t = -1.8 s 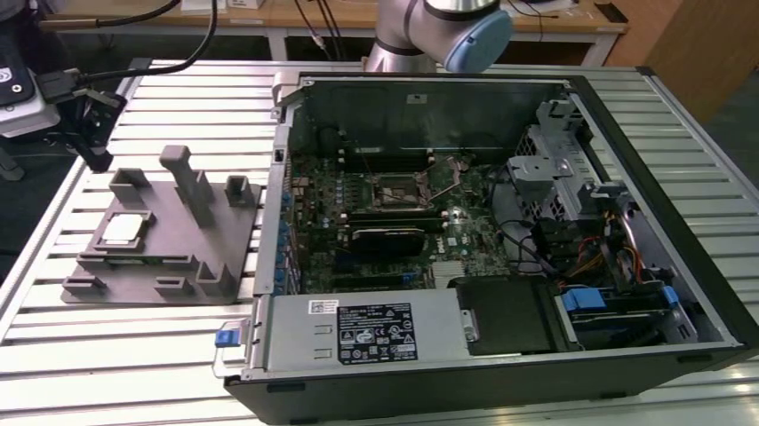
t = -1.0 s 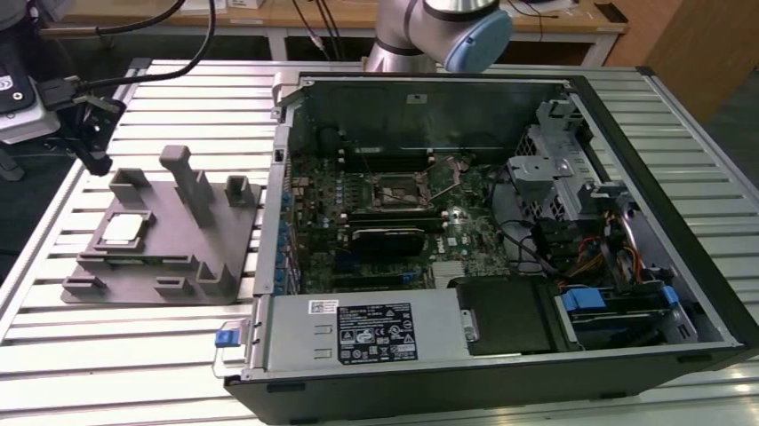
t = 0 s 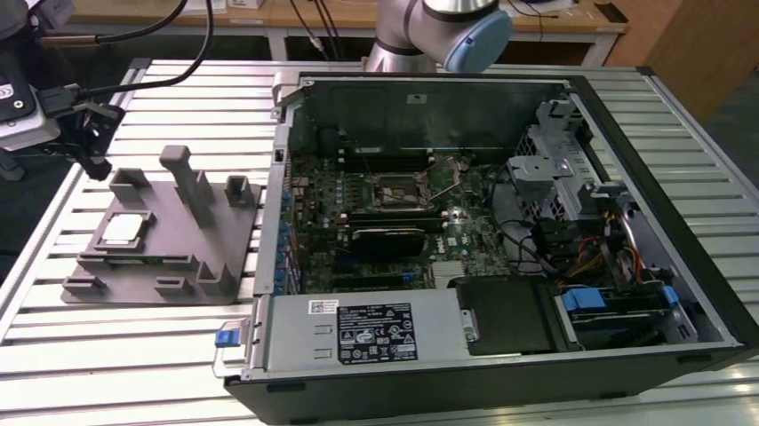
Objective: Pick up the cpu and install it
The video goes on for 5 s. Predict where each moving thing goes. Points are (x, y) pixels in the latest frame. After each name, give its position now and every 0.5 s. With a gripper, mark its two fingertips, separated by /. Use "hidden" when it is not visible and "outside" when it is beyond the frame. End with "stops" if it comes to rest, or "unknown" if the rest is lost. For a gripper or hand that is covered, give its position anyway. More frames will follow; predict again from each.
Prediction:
gripper: (109, 179)/(108, 179) (108, 180)/(108, 180) (108, 180)/(108, 180) (108, 180)/(108, 180) (105, 183)/(104, 183) (104, 186)/(104, 186) (105, 188)/(104, 188) (105, 191)/(104, 191) stops

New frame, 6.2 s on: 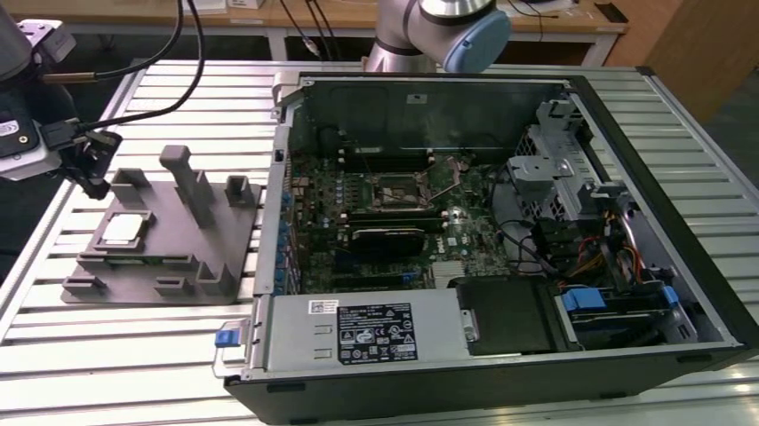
gripper: (107, 198)/(107, 198) (108, 199)/(107, 199) (109, 200)/(108, 200) (110, 203)/(110, 203) (111, 206)/(110, 206) (115, 215)/(114, 215) (117, 216)/(116, 216) (117, 217)/(116, 217) (119, 219)/(119, 219) stops

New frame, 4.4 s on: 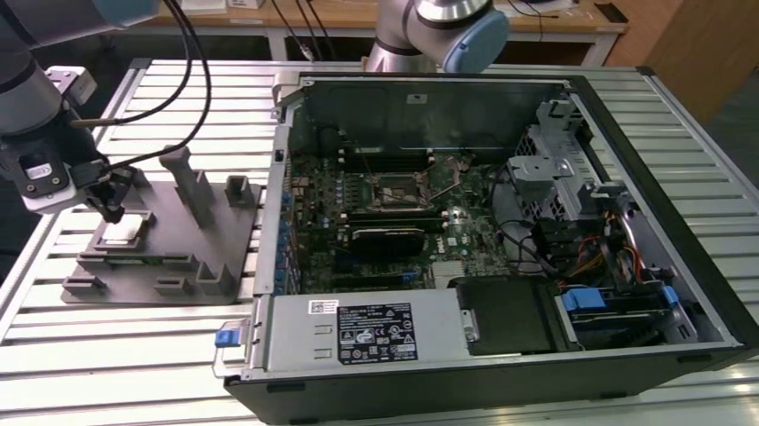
gripper: (121, 220)/(121, 220) (122, 220)/(122, 220) (122, 222)/(122, 222) (123, 224)/(123, 224) (124, 225)/(124, 225) (124, 225)/(124, 225) (124, 225)/(123, 225) (131, 225)/(117, 225) (137, 225)/(110, 224) stops

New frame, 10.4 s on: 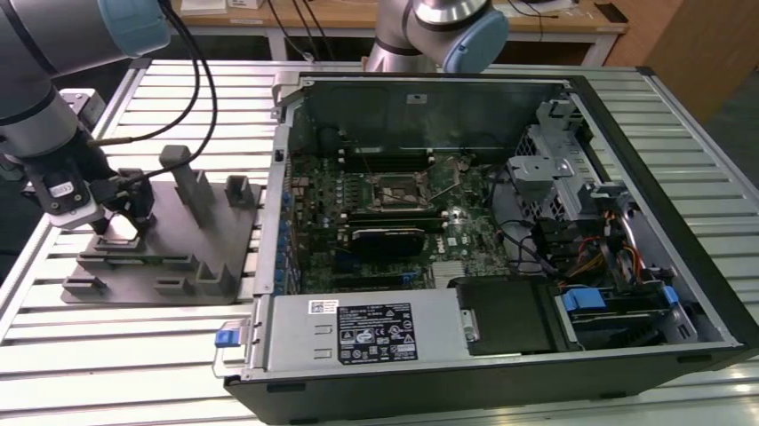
silver square CPU: (122, 228) (122, 228) (122, 228) (122, 228) (121, 226) (119, 222) (117, 220) (114, 218) (113, 216) (111, 214) (109, 211)
gripper: (147, 231)/(111, 232) (147, 231)/(111, 232) (145, 232)/(113, 232) (145, 232)/(113, 232) (144, 230)/(112, 230) (141, 227)/(109, 227) (140, 225)/(107, 225) (139, 223)/(106, 224) (137, 222)/(104, 222) stops

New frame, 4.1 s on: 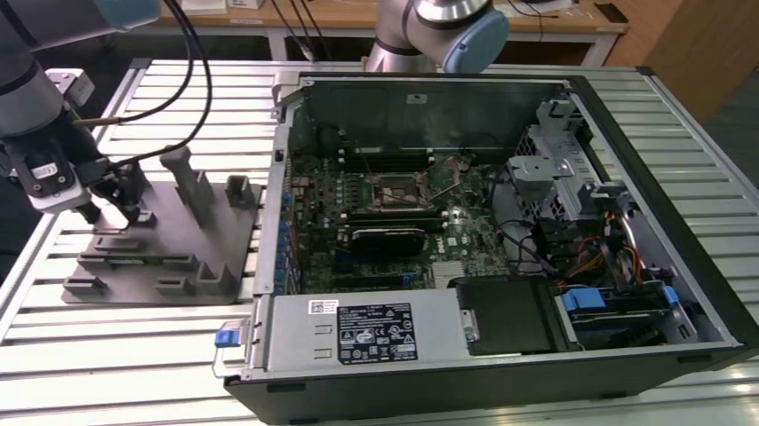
silver square CPU: (113, 215) (110, 213) (108, 211) (107, 209) (104, 207) (102, 205) (99, 201) (97, 199) (95, 196) (92, 192) (90, 190)
gripper: (137, 221)/(104, 221) (135, 219)/(102, 219) (134, 217)/(100, 217) (132, 215)/(98, 215) (131, 213)/(97, 213) (129, 211)/(95, 211) (127, 207)/(92, 208) (125, 204)/(89, 204) (122, 201)/(87, 201) (120, 198)/(84, 198) (118, 195)/(82, 195)

